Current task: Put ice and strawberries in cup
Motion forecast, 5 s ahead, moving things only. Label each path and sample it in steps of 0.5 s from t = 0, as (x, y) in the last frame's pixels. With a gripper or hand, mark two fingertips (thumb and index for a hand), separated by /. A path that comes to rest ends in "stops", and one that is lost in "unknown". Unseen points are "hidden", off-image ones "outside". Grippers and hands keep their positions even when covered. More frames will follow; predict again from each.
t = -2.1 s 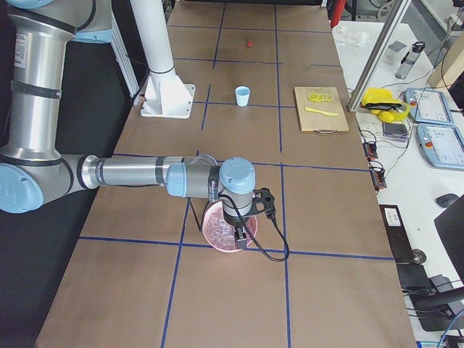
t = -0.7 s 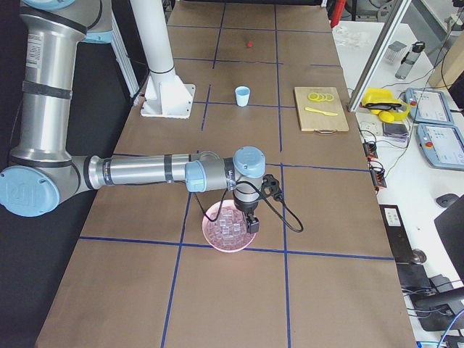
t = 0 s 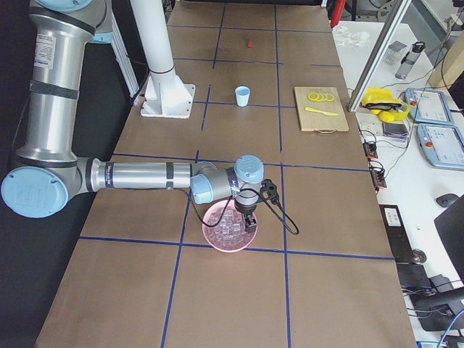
clear ice cube: (243, 231) (243, 231) (243, 231) (243, 229) (243, 227) (244, 224) (250, 197) (258, 164) (257, 135) (249, 109) (242, 86)
robot's right gripper: (240, 210)/(248, 230) (239, 211)/(245, 229) (237, 215)/(243, 232) (235, 217)/(240, 233) (235, 222)/(238, 231) (239, 220)/(241, 225) (251, 198)/(253, 203) (260, 161)/(261, 166) (255, 122)/(256, 126) (245, 93)/(245, 96) (244, 84)/(243, 87)

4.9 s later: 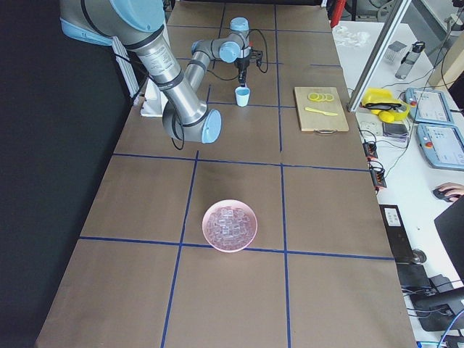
robot's right gripper: (244, 84)/(243, 87) (243, 86)/(243, 90) (244, 81)/(242, 91) (248, 88)/(247, 100) (257, 115)/(262, 130) (250, 160)/(260, 177) (233, 184)/(247, 201) (231, 192)/(250, 205) (222, 201)/(243, 211) (218, 206)/(238, 213) (216, 214)/(236, 220)

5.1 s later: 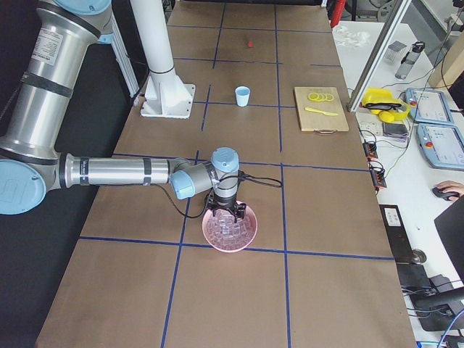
clear ice cube: (223, 223) (223, 223) (223, 223) (223, 223) (226, 216) (229, 209) (240, 196) (253, 170) (256, 136) (250, 115) (243, 94)
robot's right gripper: (216, 215)/(235, 221) (216, 218)/(233, 222) (216, 220)/(232, 224) (219, 221)/(229, 223) (222, 219)/(229, 220) (224, 209)/(231, 212) (238, 194)/(242, 200) (254, 163)/(255, 169) (255, 130)/(256, 135) (246, 95)/(245, 99) (240, 83)/(240, 86)

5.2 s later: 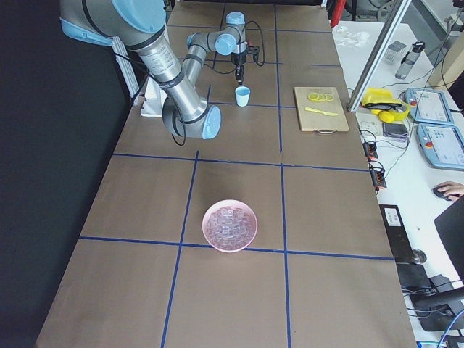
robot's right gripper: (241, 82)/(241, 85) (241, 85)/(240, 88) (241, 84)/(240, 90) (244, 82)/(243, 91) (249, 99)/(252, 111) (251, 129)/(257, 143) (240, 170)/(248, 188) (229, 202)/(238, 220) (229, 221)/(237, 239) (225, 220)/(232, 238) (222, 221)/(228, 237)

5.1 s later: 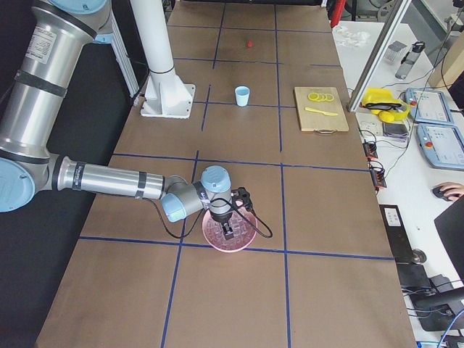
clear ice cube: (227, 235) (227, 232) (239, 210) (258, 176) (272, 143) (263, 113) (255, 90) (248, 89) (242, 88) (239, 90) hidden
human hand: (449, 198)/(443, 194) (449, 198)/(443, 194) (449, 198)/(443, 194) (449, 198)/(443, 194) (449, 198)/(443, 194) (448, 198)/(443, 194) (449, 198)/(443, 193) (454, 197)/(447, 190) (457, 196)/(450, 187) outside outside
robot's right gripper: (222, 221)/(228, 236) (223, 224)/(227, 233) (232, 215)/(234, 220) (258, 183)/(260, 187) (271, 136)/(272, 140) (264, 100)/(265, 104) (253, 86)/(253, 89) (245, 85)/(245, 87) (243, 86)/(243, 88) (239, 85)/(239, 90) (239, 82)/(239, 90)

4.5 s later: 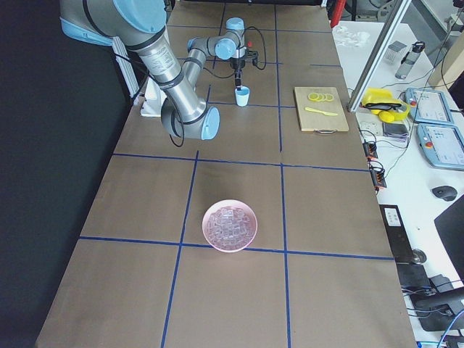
robot's left gripper: (250, 2)/(246, 7) (250, 2)/(246, 7) (250, 2)/(246, 7) (251, 2)/(247, 7) (256, 0)/(252, 6) (264, 0)/(259, 5) (267, 0)/(262, 6) (262, 11)/(258, 17) (253, 25)/(250, 31) (248, 37)/(246, 43) (246, 41)/(244, 48)
robot's right gripper: (239, 85)/(239, 90) (239, 82)/(239, 90) (240, 82)/(240, 89) (253, 81)/(253, 91) (268, 102)/(272, 115) (269, 148)/(280, 164) (249, 207)/(260, 230) (231, 232)/(238, 258) stops

